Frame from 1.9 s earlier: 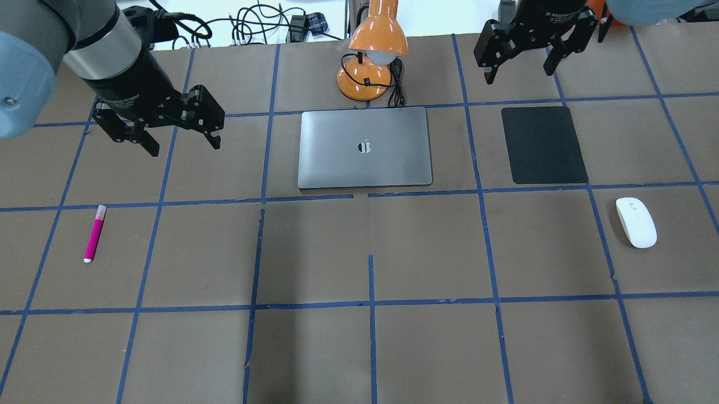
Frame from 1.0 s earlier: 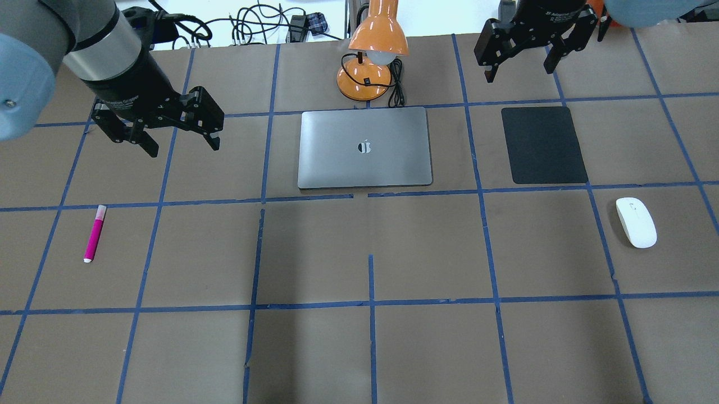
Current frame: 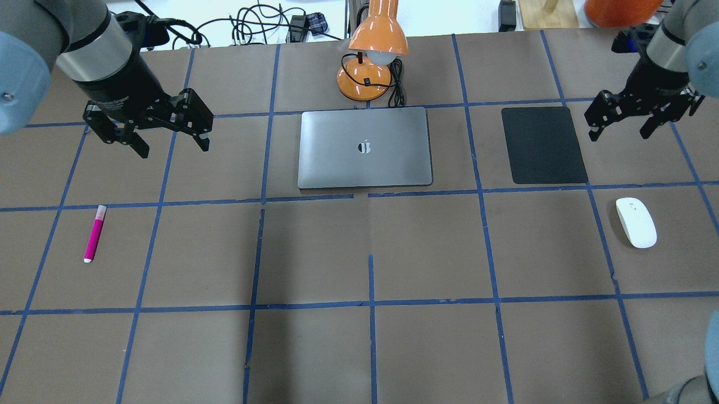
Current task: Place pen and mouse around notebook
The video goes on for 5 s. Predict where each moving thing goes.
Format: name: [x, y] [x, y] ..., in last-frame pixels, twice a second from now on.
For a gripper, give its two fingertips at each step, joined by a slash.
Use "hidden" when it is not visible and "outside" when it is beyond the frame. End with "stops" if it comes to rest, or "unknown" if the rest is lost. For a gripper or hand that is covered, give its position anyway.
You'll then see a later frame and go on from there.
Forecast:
pink marker pen: [95, 233] [95, 233] [95, 233] [95, 233] [95, 233] [95, 233] [95, 233] [95, 233] [92, 233] [81, 225] [108, 201]
white computer mouse: [636, 222] [636, 222] [636, 222] [636, 222] [629, 202] [617, 165] [569, 140] [543, 137] [538, 141] stops
robot's left gripper: [151, 154]/[206, 148] [93, 174]/[143, 164] [55, 201]/[97, 197] [57, 217]/[95, 217] [70, 232]/[105, 231] [76, 233]/[111, 231] [85, 237]/[103, 236] [88, 238]/[101, 237] [89, 239]/[96, 238] [76, 219]/[83, 218] [124, 192]/[132, 190]
robot's right gripper: [592, 134]/[640, 131] [604, 195]/[646, 189] [613, 213]/[655, 205] [612, 221]/[652, 211] [623, 213]/[650, 206] [606, 162]/[633, 158] [547, 125]/[573, 124] [528, 133]/[553, 132] [525, 124]/[561, 123] [534, 88]/[580, 84] [519, 79]/[572, 75]

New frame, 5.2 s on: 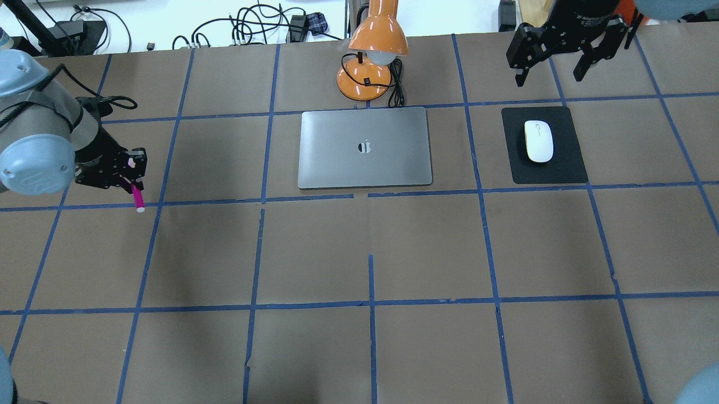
pink marker pen: [135, 185] [231, 183] [300, 195] [340, 213] [357, 213] [364, 219] [367, 223] [368, 225] stops
robot's left gripper: [151, 187]/[159, 184] [237, 184]/[244, 179] [302, 202]/[307, 196] [344, 219]/[347, 212] [360, 218]/[362, 211] [367, 224]/[369, 218] [371, 228]/[372, 221] [371, 230]/[373, 223] [371, 233]/[373, 224] [362, 232]/[377, 199] [325, 201]/[355, 173]
robot's right gripper: [521, 92]/[575, 87] [504, 117]/[558, 113] [505, 107]/[561, 106] [505, 104]/[560, 104] [505, 105]/[560, 104] [505, 102]/[560, 101] stops

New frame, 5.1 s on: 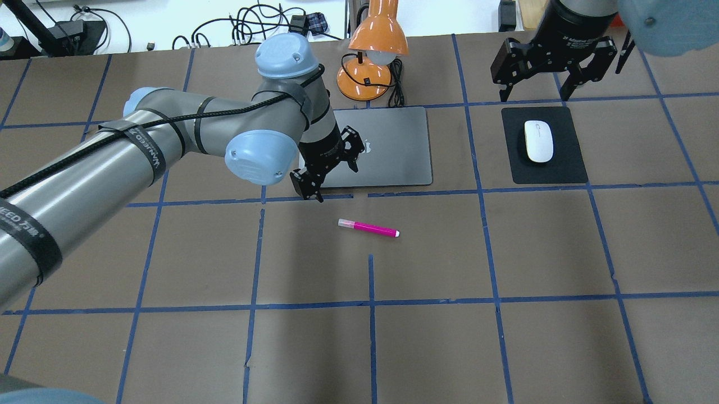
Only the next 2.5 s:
robot's left gripper: [319, 198]/[351, 171] [263, 173]/[304, 155] [205, 145]/[251, 133] [170, 139]/[221, 132] [160, 150]/[213, 144] [161, 155]/[213, 149]

